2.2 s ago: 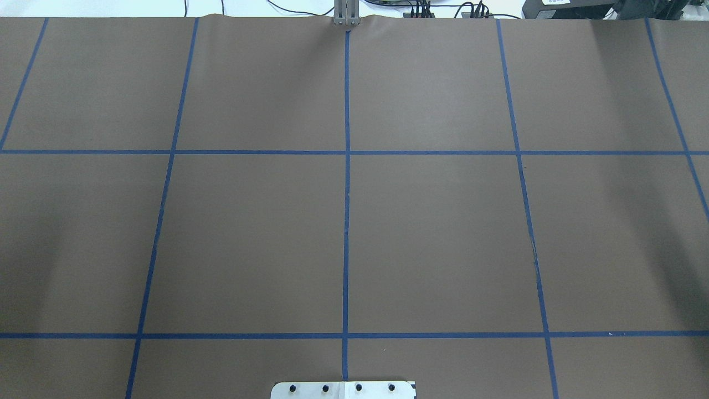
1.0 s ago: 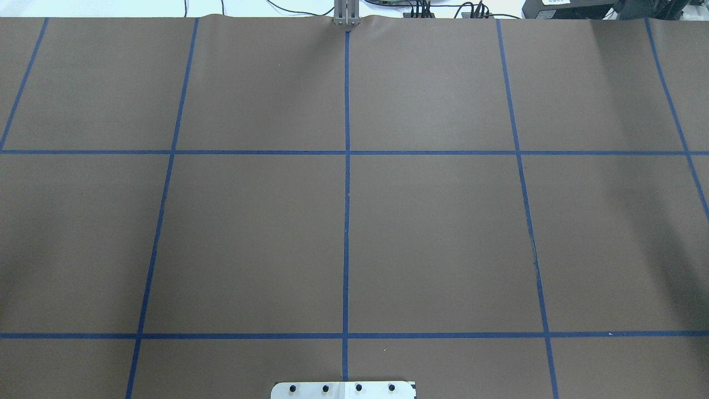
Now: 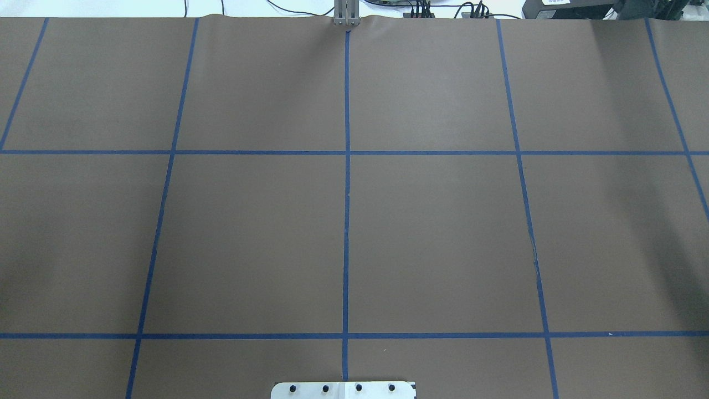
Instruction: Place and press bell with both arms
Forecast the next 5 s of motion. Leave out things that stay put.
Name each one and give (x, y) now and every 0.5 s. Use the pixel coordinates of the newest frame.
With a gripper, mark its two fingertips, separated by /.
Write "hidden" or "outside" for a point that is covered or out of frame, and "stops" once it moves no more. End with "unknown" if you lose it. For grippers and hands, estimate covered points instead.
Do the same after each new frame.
light blue call bell: hidden hidden hidden hidden hidden hidden hidden hidden (13, 280) (50, 246) (160, 197)
robot's left gripper: outside outside outside outside outside outside outside outside (2, 286)/(26, 285) (74, 222)/(102, 219) (187, 180)/(220, 179)

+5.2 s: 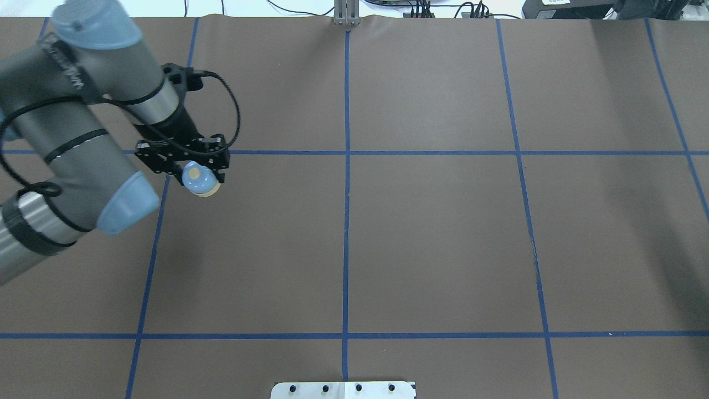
light blue call bell: (201, 178) hidden hidden hidden hidden hidden (348, 196) stops
robot's left gripper: (231, 176)/(264, 174) (312, 177)/(343, 176) (324, 190)/(353, 189) (331, 194)/(359, 193) (333, 197)/(362, 196) (330, 194)/(365, 192) (301, 158)/(343, 153) (196, 147)/(239, 144) (126, 156)/(169, 156) (119, 158)/(162, 159) (119, 159)/(162, 160)
robot's right gripper: outside outside outside outside outside (708, 179)/outside (638, 145)/(676, 139) (474, 152)/(516, 155) (375, 197)/(383, 199) (354, 199)/(354, 199) (346, 192)/(346, 192)

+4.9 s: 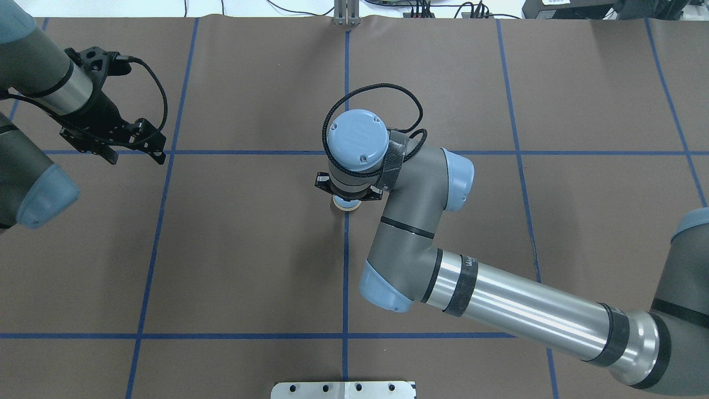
robot's left gripper: (119, 159)/(162, 159) (119, 159)/(162, 160) (119, 159)/(162, 159) (119, 159)/(162, 159) (115, 156)/(158, 157) (39, 150)/(82, 157) outside outside outside stops
robot's right gripper: (347, 194)/(347, 194) (345, 186)/(345, 186) (347, 184)/(347, 184) (345, 185)/(345, 185) (380, 165)/(380, 165) (522, 147)/(522, 147) (669, 142)/(689, 140) outside stops

